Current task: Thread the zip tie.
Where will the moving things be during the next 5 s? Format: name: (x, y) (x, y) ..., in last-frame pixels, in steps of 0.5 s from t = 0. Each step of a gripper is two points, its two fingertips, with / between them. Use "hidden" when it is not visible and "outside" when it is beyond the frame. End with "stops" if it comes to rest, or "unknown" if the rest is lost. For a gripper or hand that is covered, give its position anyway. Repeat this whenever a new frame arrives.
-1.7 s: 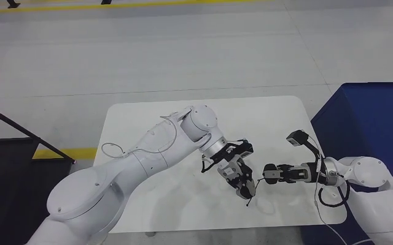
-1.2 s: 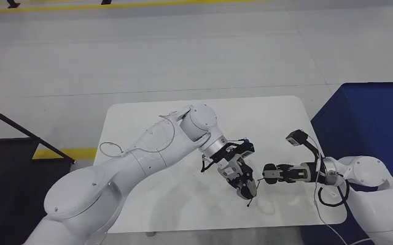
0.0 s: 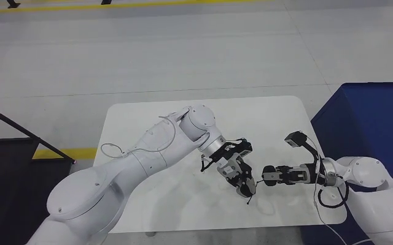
black zip tie: (253, 193) (256, 184) (259, 175) (268, 156) (278, 138) (286, 125) (290, 117) (293, 112) (296, 106) (291, 108) (286, 110)
black zip tie: (271, 180) (274, 175) (276, 170) (285, 157) (293, 145) (299, 135) (302, 129) (304, 125) (305, 121) (301, 123) (296, 125)
robot's left gripper: (256, 194)/(257, 194) (257, 194)/(258, 194) (244, 192)/(272, 178) (236, 186)/(269, 165) (249, 158)/(265, 140) (249, 140)/(266, 133) (245, 123)/(264, 135) (243, 114)/(267, 127) (244, 98)/(276, 128) (258, 104)/(286, 140) (268, 106)/(288, 131)
robot's right gripper: (261, 177)/(261, 177) (262, 179)/(262, 178) (266, 167)/(266, 167) (272, 154)/(272, 154) (286, 137)/(286, 137) (290, 133)/(290, 133) (291, 125)/(291, 126) (295, 120)/(294, 121) (294, 116)/(294, 117) (288, 117)/(288, 118) (283, 121)/(282, 122)

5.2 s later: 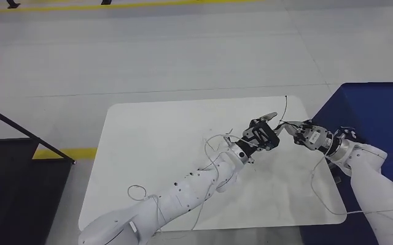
black zip tie: (284, 110) (289, 112) (290, 112) (293, 116) (291, 115) (285, 118) (269, 131) (253, 149) (238, 168) (240, 146) (219, 145)
black zip tie: (295, 126) (296, 125) (303, 116) (309, 110) (311, 110) (307, 112) (290, 122) (277, 135) (265, 148) (259, 131) (232, 133)
robot's left gripper: (275, 111)/(286, 124) (282, 118)/(283, 119) (285, 121)/(285, 121) (289, 128)/(289, 128) (286, 122)/(295, 136) (221, 96)/(252, 118) (210, 93)/(243, 105) (210, 93)/(243, 105) (211, 94)/(243, 106) (188, 83)/(222, 97) (188, 83)/(222, 97)
robot's right gripper: (284, 121)/(283, 122) (284, 121)/(284, 121) (292, 114)/(291, 114) (301, 104)/(301, 104) (300, 106)/(299, 106) (298, 106)/(297, 106) (286, 114)/(285, 115) (242, 163)/(242, 164) (245, 153)/(245, 153) (252, 127)/(252, 127) (221, 127)/(221, 127)

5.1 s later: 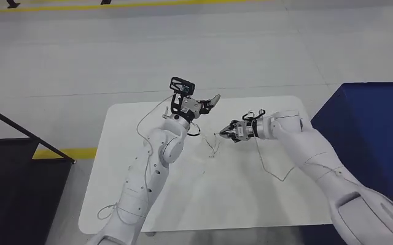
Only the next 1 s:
black zip tie: (226, 134) (222, 137) (219, 140)
robot's right gripper: (219, 132)/(219, 133) (215, 120)/(218, 143) (264, 93)/(249, 114)

